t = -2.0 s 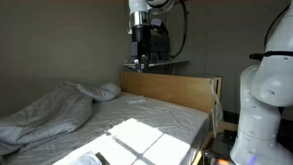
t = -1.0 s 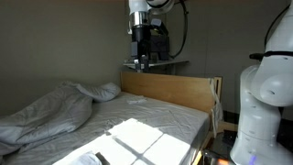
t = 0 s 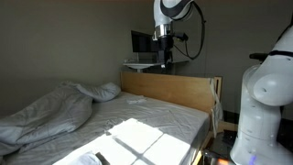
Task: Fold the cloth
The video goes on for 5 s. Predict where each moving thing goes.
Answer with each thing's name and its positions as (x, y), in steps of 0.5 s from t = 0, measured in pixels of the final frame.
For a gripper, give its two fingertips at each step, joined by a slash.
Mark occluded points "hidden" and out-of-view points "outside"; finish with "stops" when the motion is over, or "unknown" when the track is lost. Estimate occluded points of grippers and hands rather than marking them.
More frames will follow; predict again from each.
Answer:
gripper: (170, 71)/(165, 73) (171, 81)/(167, 86) (171, 79)/(167, 84) (163, 96)/(159, 104) (168, 107)/(165, 117) (178, 110)/(177, 120) (178, 111)/(176, 120) (176, 111)/(174, 121) (170, 113)/(169, 124) (176, 115)/(175, 127) (171, 117)/(171, 129)

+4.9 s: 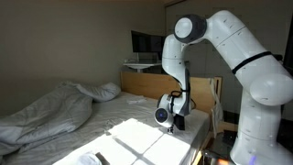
gripper: (172, 117)/(172, 129) (167, 116)/(169, 127) (164, 118)/(167, 128) (163, 119)/(166, 130) (164, 116)/(167, 126) (166, 117)/(168, 123) (168, 120)/(169, 121) (168, 119)/(169, 120) (164, 115)/(165, 116) (159, 110)/(160, 111) (157, 108)/(158, 109)

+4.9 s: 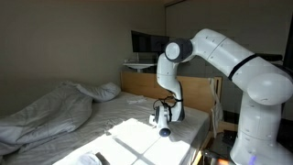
gripper: (158, 109)/(159, 110) (150, 104)/(150, 104) (134, 102)/(135, 103) (122, 101)/(124, 102) (115, 100)/(116, 100) (115, 99)/(116, 100) (114, 100)/(115, 100) (114, 101)/(116, 101) (109, 103)/(111, 103) (91, 106)/(92, 105) (94, 100)/(94, 99)

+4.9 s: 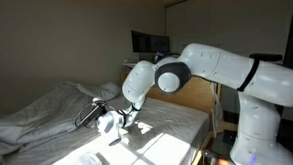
white cloth: (120, 130) (120, 130) (119, 129) (118, 128) (119, 125) (122, 124) (124, 128) (121, 129) (120, 129) (121, 127) (124, 126)
gripper: (93, 101)/(94, 100) (98, 100)/(98, 99) (109, 105)/(110, 104) (111, 96)/(111, 95) (120, 79)/(120, 78) (131, 87)/(131, 86) (127, 95)/(127, 94) (111, 104)/(112, 103) (116, 111)/(116, 110) (124, 92)/(124, 91) (135, 88)/(136, 87)

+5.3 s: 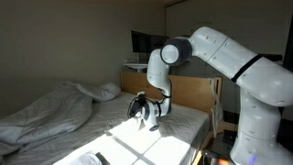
white cloth: (126, 127) (125, 128) (123, 129) (121, 130) stops
gripper: (138, 95)/(138, 94) (134, 98)/(134, 97) (123, 101)/(124, 100) (119, 107)/(119, 106) (120, 115)/(119, 114) (116, 120)/(116, 119) (115, 121)/(115, 120) (116, 124)/(115, 119) (118, 140)/(116, 129) (106, 155)/(106, 140) (104, 140)/(109, 127)

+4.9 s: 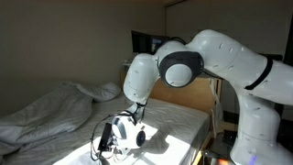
gripper: (101, 146)/(106, 132) (113, 128)/(120, 118) (124, 121)/(133, 115) (128, 125)/(138, 120) (133, 132)/(143, 130) (134, 130)/(145, 129) (132, 120)/(143, 120) (131, 117)/(141, 118) (131, 121)/(141, 121) (137, 121)/(144, 122) (137, 123)/(140, 123)

